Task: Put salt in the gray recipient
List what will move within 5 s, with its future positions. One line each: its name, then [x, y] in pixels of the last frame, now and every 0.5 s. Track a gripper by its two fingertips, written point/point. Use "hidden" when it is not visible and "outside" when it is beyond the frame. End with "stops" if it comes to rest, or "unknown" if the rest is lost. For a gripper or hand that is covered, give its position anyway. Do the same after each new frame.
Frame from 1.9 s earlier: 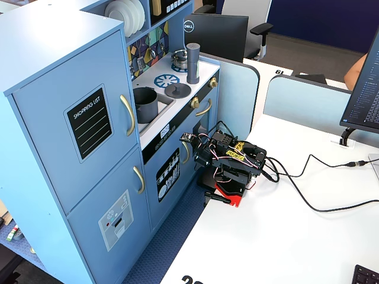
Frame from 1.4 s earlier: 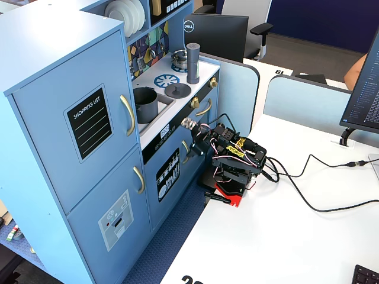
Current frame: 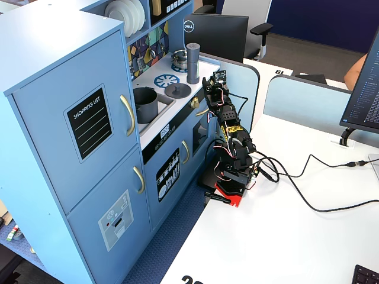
gray salt shaker: [193, 64] [193, 64] [193, 64] [193, 64] [193, 64] [192, 64] [192, 64] [191, 63] [185, 57] [174, 52] [160, 55]
black robot gripper: [204, 78]/[210, 77] [195, 75]/[209, 74] [189, 74]/[207, 71] [186, 72]/[203, 69] [183, 70]/[199, 67] [179, 68]/[196, 65] [182, 68]/[196, 65] [183, 68]/[195, 65] [175, 62]/[188, 59] [163, 59]/[175, 56] [145, 62]/[158, 59]

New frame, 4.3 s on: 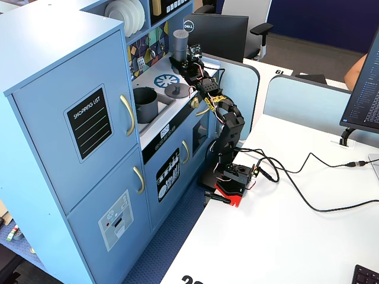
gray salt shaker: [180, 51] [166, 54] [156, 59] [148, 66] [141, 73] [142, 81] [143, 84] [143, 80] [143, 78] [141, 79] [139, 80]
black robot gripper: [170, 57]/[182, 54] [152, 60]/[165, 57] [142, 63]/[152, 63] [136, 66]/[144, 70] [130, 68]/[136, 77] [130, 69]/[133, 83] [131, 70]/[131, 84] [133, 66]/[130, 80] [133, 63]/[129, 78] [131, 64]/[127, 78] [130, 66]/[125, 80]

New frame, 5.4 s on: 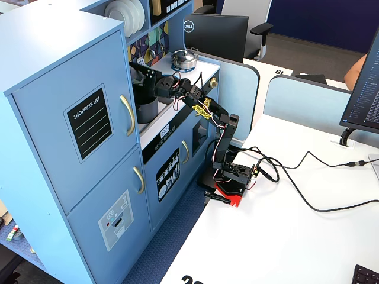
gray salt shaker: [138, 77] [154, 64] [184, 52] [194, 46] [193, 52] [193, 58] [192, 64] stops
black robot gripper: [129, 63]/[125, 76] [141, 59]/[149, 65] [172, 53]/[184, 53] [186, 53]/[198, 50] [185, 59]/[198, 56] [184, 65]/[197, 62] [183, 70]/[197, 66] [181, 76]/[199, 73] [181, 110]/[193, 107] [182, 143]/[188, 142] [185, 165]/[187, 163]

